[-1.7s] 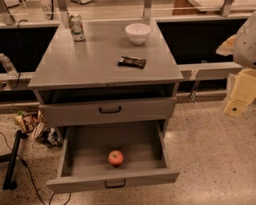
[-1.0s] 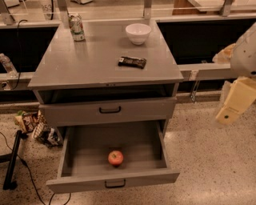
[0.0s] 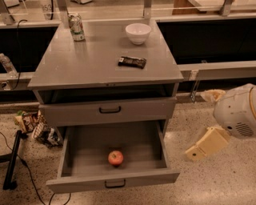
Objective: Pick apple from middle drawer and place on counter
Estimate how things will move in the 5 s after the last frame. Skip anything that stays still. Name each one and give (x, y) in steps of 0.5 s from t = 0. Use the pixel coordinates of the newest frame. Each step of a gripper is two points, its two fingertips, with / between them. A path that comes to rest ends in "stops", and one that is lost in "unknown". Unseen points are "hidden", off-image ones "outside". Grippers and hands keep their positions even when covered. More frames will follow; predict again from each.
robot gripper: (186, 156)/(201, 95) (178, 154)/(196, 97) (167, 153)/(186, 101) (154, 154)/(173, 107) (142, 155)/(161, 112) (136, 165)/(155, 125) (130, 168)/(148, 129) (123, 168)/(141, 131) (118, 168)/(135, 132) (113, 167)/(129, 133) (109, 165)/(125, 133)

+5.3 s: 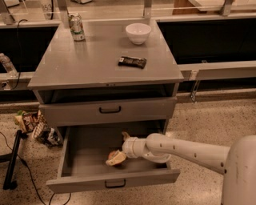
robot gripper: (106, 163)/(123, 133) (105, 163)/(120, 134) (104, 164)/(119, 135) (104, 163)/(120, 134) (104, 162)/(121, 133) (104, 163)/(122, 134) (104, 169)/(122, 139) (103, 170)/(119, 142) (102, 170)/(116, 144) (101, 171)/(115, 144) (101, 171)/(119, 142)

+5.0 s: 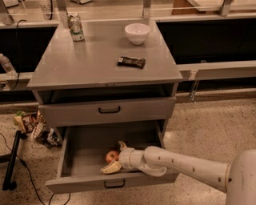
robot gripper: (101, 171)/(119, 142) (101, 166)/(120, 138) (101, 155)/(118, 133) (102, 151)/(117, 131) (103, 160)/(122, 131) (104, 165)/(123, 135) (106, 169)/(124, 139) (104, 170)/(121, 142) (103, 171)/(118, 146) (103, 166)/(111, 152) (102, 165)/(110, 151)

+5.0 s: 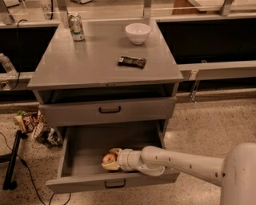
red apple: (110, 161) (119, 150) (126, 141) (132, 133) (134, 127) (140, 122) (148, 110) (154, 98) (159, 86) (158, 68) (155, 60)
robot gripper: (102, 165)/(110, 151) (110, 154)/(118, 140) (118, 144)/(126, 131) (123, 136)/(131, 123) (125, 131)/(132, 117) (132, 126)/(138, 111) (140, 114)/(146, 99) (145, 101)/(151, 86) (151, 89)/(156, 73) (150, 71)/(154, 56) (148, 63)/(151, 49)

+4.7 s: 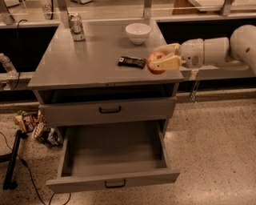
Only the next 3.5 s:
red apple: (157, 63) (154, 59) (152, 59) (151, 61) stops
robot gripper: (150, 66)/(154, 51) (148, 61)/(150, 48) (146, 61)/(148, 49) (144, 62)/(147, 51) (144, 64)/(146, 53) (150, 67)/(157, 49) (156, 70)/(167, 45) (160, 72)/(174, 42)

